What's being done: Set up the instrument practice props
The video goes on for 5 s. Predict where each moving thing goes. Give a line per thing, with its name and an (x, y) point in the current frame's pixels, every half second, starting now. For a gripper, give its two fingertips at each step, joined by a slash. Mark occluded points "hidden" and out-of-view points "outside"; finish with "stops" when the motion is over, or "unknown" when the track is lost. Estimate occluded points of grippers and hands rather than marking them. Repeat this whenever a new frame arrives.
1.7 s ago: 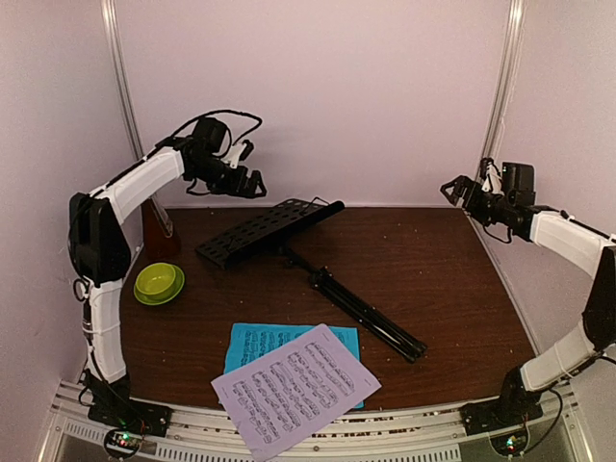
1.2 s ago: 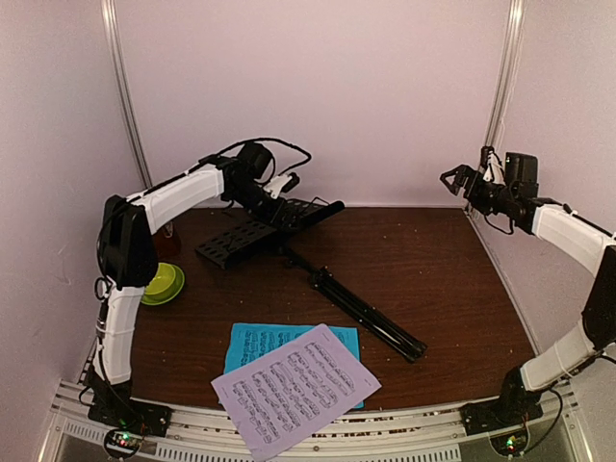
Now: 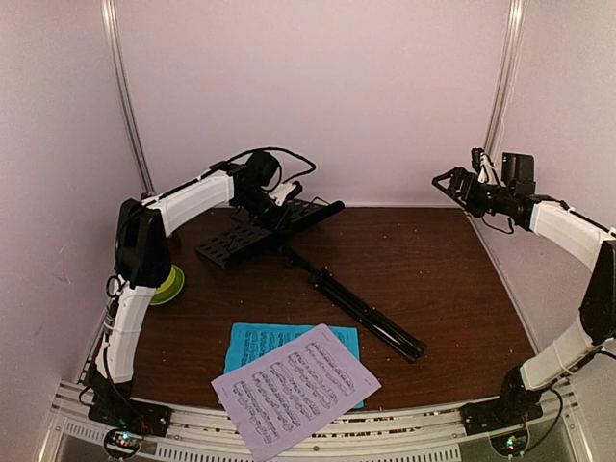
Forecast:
black music stand: (308, 271) (309, 271) (310, 270) (309, 248) (315, 194) (322, 161) (347, 164) (365, 171) (373, 176) (374, 178) (374, 188)
robot's left gripper: (290, 232)/(291, 233) (290, 235)/(293, 236) (292, 236)/(292, 236) (292, 214)/(292, 214) (308, 163)/(308, 163) (306, 125)/(306, 125) (328, 125)/(328, 125) (343, 128)/(343, 129) (349, 132)/(349, 132) (352, 135)/(352, 135) (352, 141)/(352, 142)
robot's right gripper: (434, 181)/(453, 196) (433, 183)/(452, 199) (433, 184)/(452, 199) (439, 185)/(459, 200) (447, 178)/(467, 192) (438, 155)/(445, 173) (406, 150)/(411, 169) (369, 159)/(371, 178) (355, 168)/(357, 183) (350, 170)/(352, 184) (349, 167)/(351, 181)

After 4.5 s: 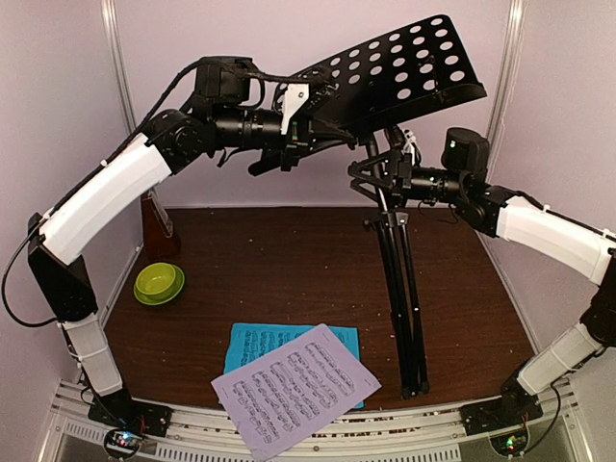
black music stand: (374, 178) (374, 188) (369, 198) (369, 209) (376, 171) (386, 117) (391, 94) (392, 88) (389, 96) (385, 105) (382, 110)
robot's left gripper: (352, 135)/(352, 135) (352, 141)/(352, 142) (348, 151)/(348, 151) (326, 88)/(330, 106) (268, 59)/(288, 90) (262, 143)/(293, 170) (282, 165)/(310, 192) (317, 169)/(340, 188) (322, 175)/(343, 194) (336, 177)/(355, 197) (345, 182)/(358, 195)
robot's right gripper: (350, 170)/(352, 184) (349, 167)/(351, 181) (352, 175)/(354, 181) (353, 177)/(355, 182) (365, 129)/(367, 134) (374, 82)/(377, 85) (385, 44)/(385, 47) (387, 38)/(386, 40) (381, 49)/(380, 51) (375, 59)/(375, 60) (369, 65)/(369, 67)

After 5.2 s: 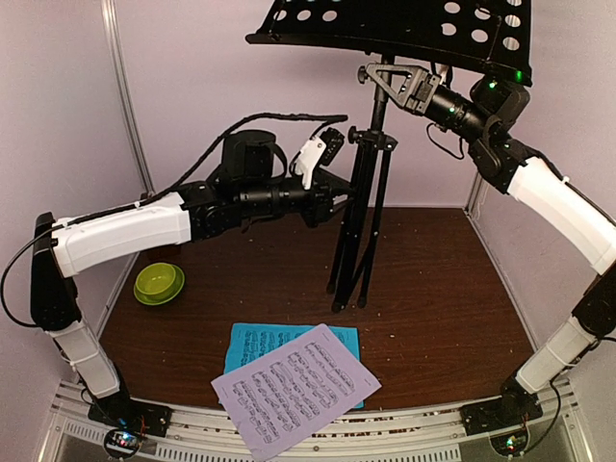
black music stand: (381, 112) (380, 119) (380, 126) (379, 132) (376, 132) (372, 133) stops
robot's left gripper: (350, 187)/(358, 196) (345, 200)/(347, 204) (331, 182)/(342, 202) (279, 176)/(301, 198) (276, 189)/(297, 209) (279, 200)/(299, 220) (289, 212)/(306, 232) (293, 220)/(309, 240) (298, 241)/(313, 257) (305, 256)/(319, 269) (314, 255)/(326, 266)
robot's right gripper: (370, 66)/(370, 68) (372, 65)/(373, 67) (373, 74)/(374, 76) (361, 103)/(367, 102) (344, 118)/(351, 115) (346, 115)/(356, 112) (357, 119)/(380, 111) (370, 159)/(398, 148) (385, 213)/(413, 206) (388, 247)/(414, 239) (385, 252)/(403, 244)

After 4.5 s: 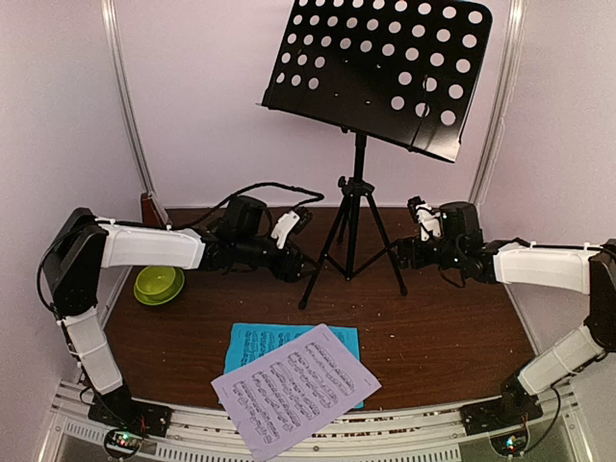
black music stand: (369, 134) (369, 133) (369, 133) (367, 134) (364, 135) (357, 134) (353, 134) (350, 135) (345, 136) (321, 132) (321, 132)
robot's left gripper: (306, 255)/(319, 269) (314, 255)/(326, 266) (317, 261)/(326, 269) (323, 263)/(325, 266) (321, 266)/(322, 268) (320, 266)/(321, 268) (318, 265)/(320, 267) (316, 267)/(318, 269) (304, 270)/(306, 272) (292, 265)/(295, 267) (300, 267)/(303, 269)
robot's right gripper: (388, 248)/(414, 240) (385, 252)/(403, 244) (386, 253)/(397, 247) (393, 258)/(399, 254) (392, 261)/(401, 253) (383, 253)/(390, 245) (383, 251)/(386, 248) (390, 255)/(392, 252) (381, 256)/(383, 253) (376, 232)/(377, 231) (383, 221)/(394, 212)

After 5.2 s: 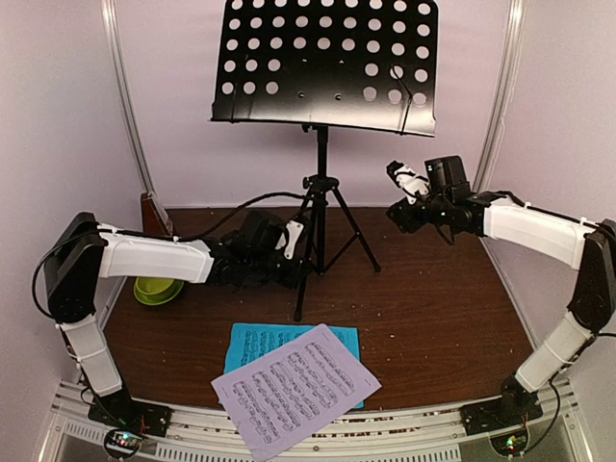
lavender music sheet: (295, 390) (295, 391) (295, 391) (295, 391) (295, 391) (295, 391) (317, 333) (342, 313) (352, 305) (347, 303) (347, 298)
robot's left gripper: (307, 269)/(311, 271) (324, 280)/(341, 288) (299, 291)/(318, 304) (269, 340)/(286, 352) (273, 354)/(290, 365) (279, 352)/(296, 363) (276, 309)/(295, 326) (268, 287)/(285, 311) (272, 278)/(289, 304) (280, 268)/(295, 293) (313, 265)/(319, 290)
robot's right gripper: (388, 214)/(407, 201) (393, 228)/(416, 216) (392, 265)/(412, 264) (381, 344)/(396, 346) (361, 376)/(374, 377) (365, 378)/(365, 378) (375, 319)/(376, 319) (405, 310)/(405, 309) (407, 312)/(407, 312) (407, 309)/(407, 308) (412, 291)/(412, 291)

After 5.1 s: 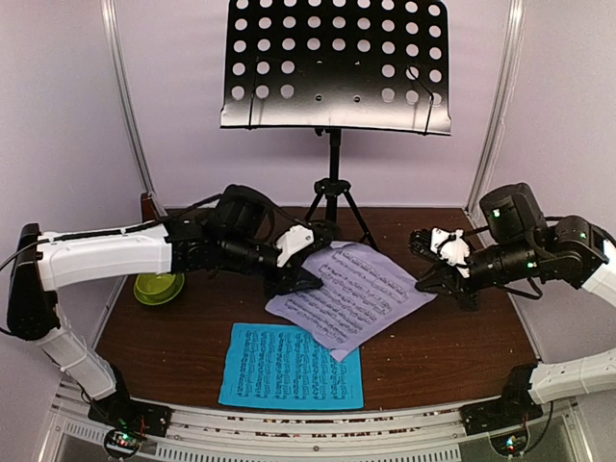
lavender music sheet: (348, 296) (347, 243) (358, 180) (366, 150) (373, 121) (410, 58) (396, 52) (386, 50) (377, 47) (374, 44) (371, 46)
robot's left gripper: (319, 274)/(321, 284) (311, 242)/(311, 242) (313, 182)/(313, 182) (320, 153)/(320, 153) (323, 116)/(323, 116) (287, 52)/(297, 52) (259, 63)/(279, 63) (219, 75)/(239, 73) (242, 79)/(263, 75) (246, 78)/(268, 66) (268, 87)/(275, 81)
robot's right gripper: (417, 287)/(417, 287) (432, 268)/(446, 231) (445, 204)/(459, 181) (434, 141)/(439, 138) (442, 102)/(442, 102) (474, 20)/(474, 20) (445, 18)/(445, 18) (437, 18)/(437, 19) (428, 15)/(428, 15) stops

